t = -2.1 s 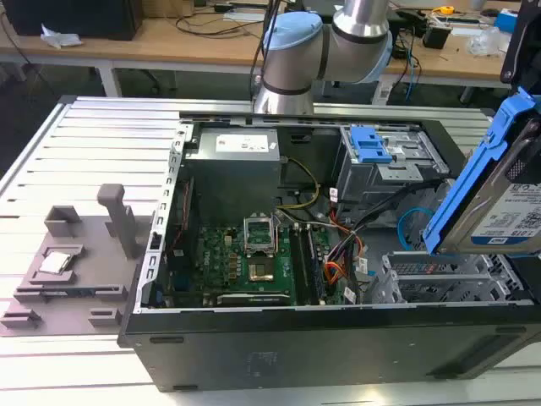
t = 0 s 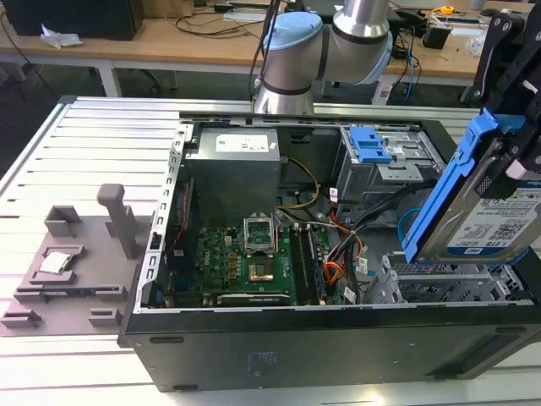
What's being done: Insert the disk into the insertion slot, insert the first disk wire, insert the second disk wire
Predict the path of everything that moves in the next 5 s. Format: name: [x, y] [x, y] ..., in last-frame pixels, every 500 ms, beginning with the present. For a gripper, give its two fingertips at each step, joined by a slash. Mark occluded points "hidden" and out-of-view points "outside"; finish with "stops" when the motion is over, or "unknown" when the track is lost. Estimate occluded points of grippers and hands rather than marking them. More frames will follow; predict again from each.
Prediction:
hard disk in blue caddy: [492, 198] [486, 203] [480, 207] [474, 212] [469, 216] [465, 221] [462, 225] [459, 230] [456, 234] [450, 242] [441, 253]
gripper: [469, 166]/[485, 190] [466, 171]/[481, 195] [456, 181]/[470, 205] [453, 184]/[466, 206] [447, 184]/[459, 205] [444, 190]/[455, 211] [441, 194]/[452, 216] [435, 203]/[446, 224] [431, 210]/[442, 231] [426, 218]/[436, 239] [424, 221]/[434, 242]

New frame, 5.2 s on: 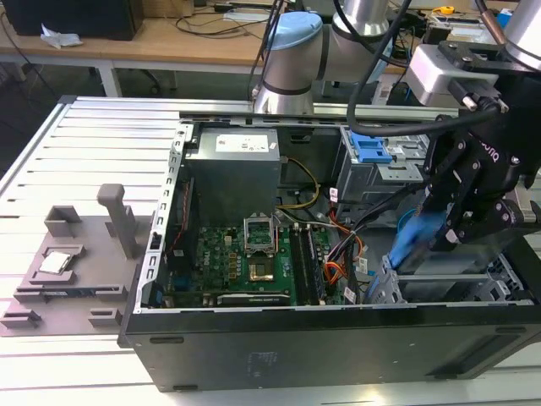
hard disk in blue caddy: [438, 258] [433, 270] [429, 277] stops
gripper: [424, 221]/[434, 242] [423, 218]/[435, 245] [423, 219]/[435, 245] [427, 229]/[430, 236] [428, 232]/[428, 233] [428, 232]/[428, 233] [441, 233]/[441, 233] [448, 234]/[448, 235] stops

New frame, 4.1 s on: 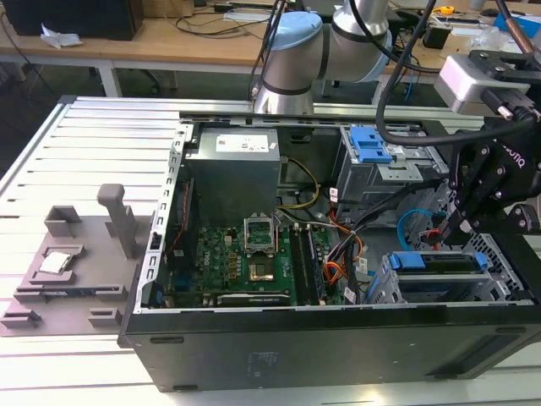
gripper: [448, 234]/[448, 234] [448, 234]/[449, 234] [450, 234]/[450, 234] [455, 234]/[455, 235] [458, 235]/[458, 236] [461, 236]/[461, 237] [464, 237]/[464, 237] [466, 237]/[466, 238] [463, 232]/[463, 232] [459, 227]/[460, 227] [459, 227]/[460, 227]

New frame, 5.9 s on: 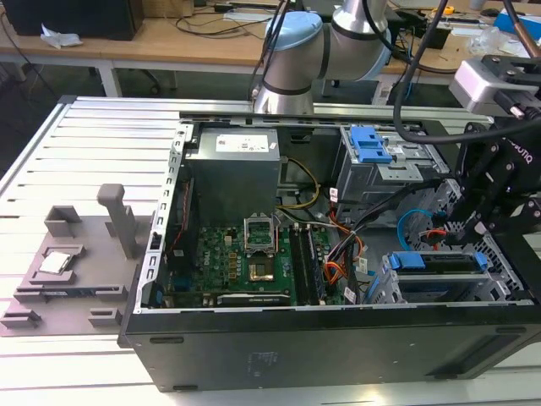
gripper: [453, 218]/[463, 237] [448, 223]/[457, 242] [446, 226]/[455, 244] [448, 231]/[452, 239] [449, 233]/[451, 238] [455, 235]/[458, 240] [454, 245]/[457, 250] [453, 246]/[455, 250] [452, 247]/[454, 252] [449, 250]/[452, 254] [448, 250]/[451, 255]

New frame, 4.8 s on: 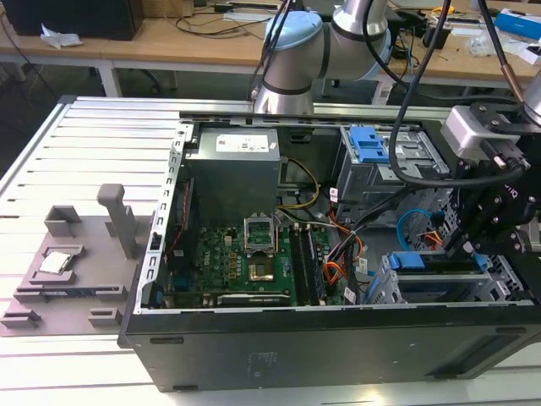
gripper: [449, 250]/[451, 255] [450, 245]/[455, 254] [460, 230]/[466, 239] [472, 220]/[472, 221] [472, 220]/[472, 220] [472, 220]/[472, 220] [472, 220]/[473, 220] [468, 213]/[476, 227] [461, 206]/[472, 225] [438, 206]/[447, 224] [427, 210]/[436, 228]

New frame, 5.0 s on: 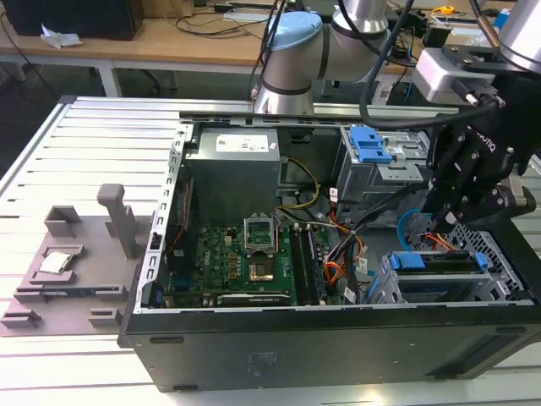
gripper: [427, 210]/[436, 228] [427, 210]/[436, 228] [430, 217]/[432, 221] [431, 219]/[433, 224] [436, 238]/[438, 243] [437, 245]/[439, 249] [435, 244]/[438, 249] [436, 244]/[438, 248] [435, 246]/[437, 250] [435, 249]/[437, 253] [434, 250]/[436, 255]

